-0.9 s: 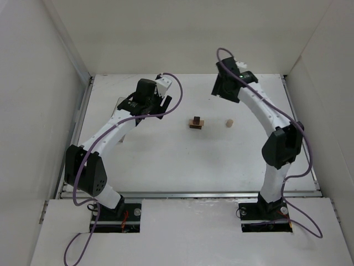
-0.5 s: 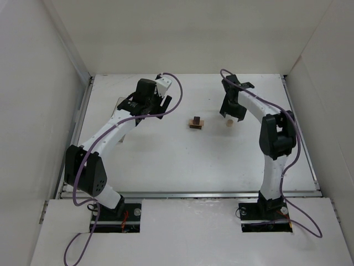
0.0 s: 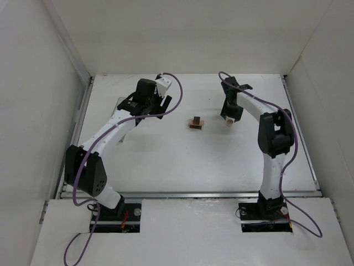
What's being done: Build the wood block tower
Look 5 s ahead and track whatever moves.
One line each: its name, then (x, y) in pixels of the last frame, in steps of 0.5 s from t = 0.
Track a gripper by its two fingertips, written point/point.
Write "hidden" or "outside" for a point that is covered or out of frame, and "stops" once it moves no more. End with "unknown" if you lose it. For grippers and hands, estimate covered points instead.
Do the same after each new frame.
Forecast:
light wood cylinder: (230, 123) (230, 123) (225, 119) (204, 114) (197, 114) stops
robot's left gripper: (148, 102)/(162, 110) (148, 102)/(162, 110) (148, 102)/(162, 110) (140, 100)/(155, 106) (136, 99)/(151, 104) stops
robot's right gripper: (227, 119)/(235, 121) (228, 122)/(233, 123) (227, 122)/(232, 122) (199, 111)/(204, 110) (193, 112)/(199, 112) (194, 113)/(200, 112) (195, 115)/(201, 114) stops

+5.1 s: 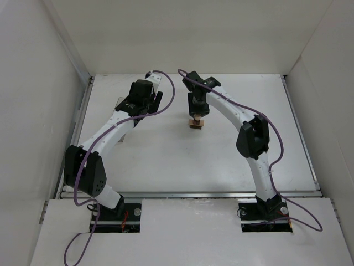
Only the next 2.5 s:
robot's right gripper: (194, 117)/(202, 116) (194, 117)/(201, 116) (192, 117)/(204, 116) (230, 84)/(249, 90) (276, 87)/(292, 100) (274, 88)/(290, 101)

